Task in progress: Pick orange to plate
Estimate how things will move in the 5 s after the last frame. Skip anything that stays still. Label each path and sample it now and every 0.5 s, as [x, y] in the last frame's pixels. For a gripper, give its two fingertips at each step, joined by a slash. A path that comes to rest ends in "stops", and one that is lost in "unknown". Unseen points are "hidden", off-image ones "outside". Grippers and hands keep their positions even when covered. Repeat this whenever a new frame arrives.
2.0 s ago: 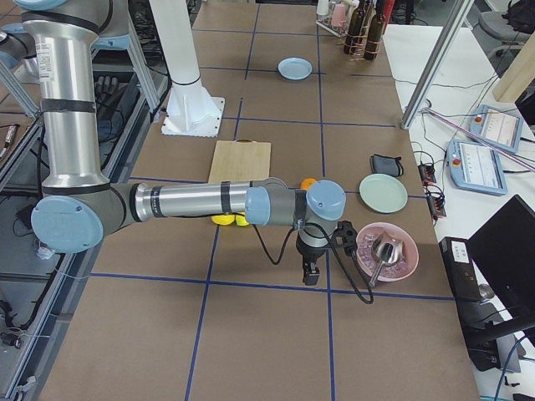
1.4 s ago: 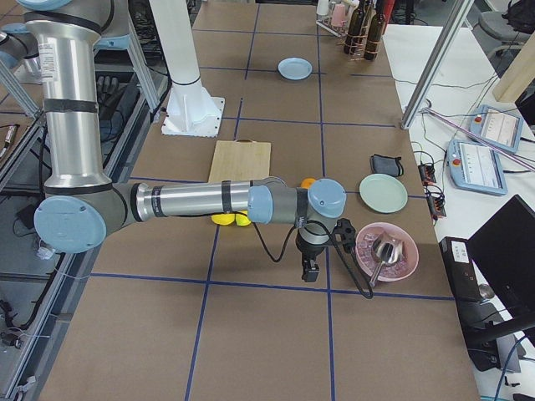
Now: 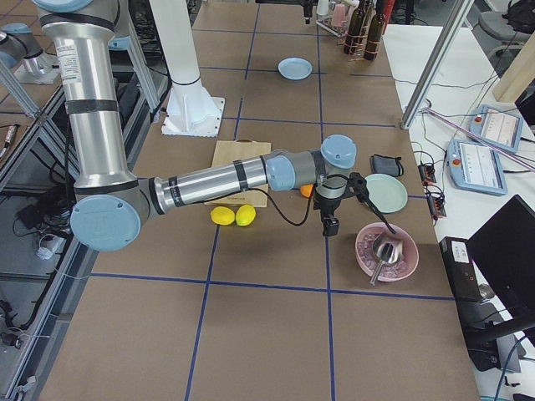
light blue plate: [295, 68] [295, 68] [295, 68] [295, 69] [296, 70] [302, 80] [312, 101] [308, 116] stops
robot's left gripper: [309, 19]/[306, 26] [301, 41]/[299, 47] [294, 55]/[293, 60] [295, 61]/[294, 64] [296, 62]/[296, 63] [309, 71]/[309, 71] [309, 97]/[309, 97] [305, 108]/[305, 108] [308, 102]/[308, 105] [320, 61]/[316, 69] [325, 13]/[319, 21]
robot's right gripper: [316, 209]/[326, 233] [316, 209]/[325, 232] [315, 209]/[325, 233] [315, 210]/[324, 234] [315, 210]/[324, 234] [315, 210]/[324, 233] [315, 210]/[325, 233] [315, 210]/[324, 233] [315, 210]/[325, 233] [317, 206]/[326, 229] [322, 188]/[329, 209]

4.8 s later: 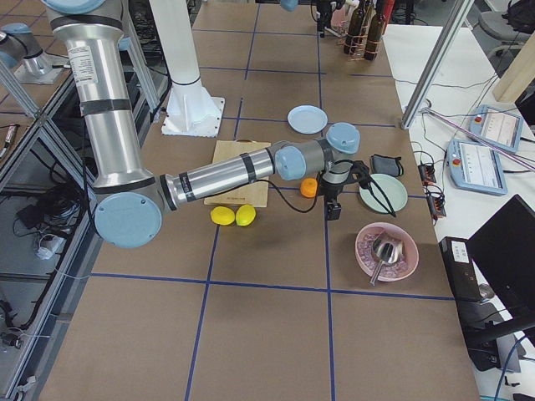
orange: [309, 187] [309, 187] [309, 187] [309, 187] [309, 187] [311, 178] [314, 153] [314, 133] [309, 123] [306, 116] [306, 117]
robot's left gripper: [326, 35]/[320, 43] outside/[309, 3] outside stops
robot's right gripper: [320, 197]/[328, 219] [322, 177]/[328, 198] [316, 171]/[322, 191] [314, 172]/[319, 190] [310, 176]/[315, 193] [306, 179]/[311, 195] [311, 158]/[316, 171] [313, 122]/[315, 133] [308, 112]/[308, 122] [305, 113]/[304, 122] [316, 107]/[315, 120]

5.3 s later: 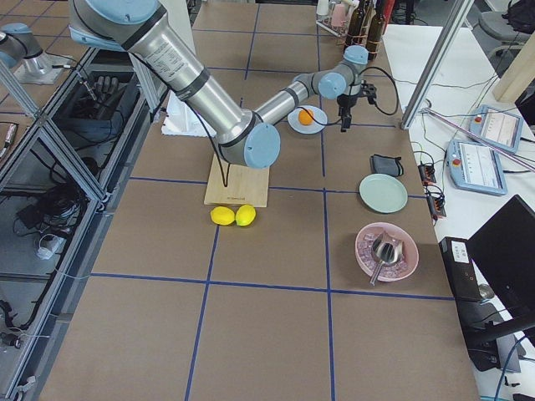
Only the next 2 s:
robot's right gripper: [340, 118]/[343, 133] [364, 175]/[375, 196] [338, 242]/[350, 269] [319, 257]/[327, 287] [319, 251]/[326, 279]

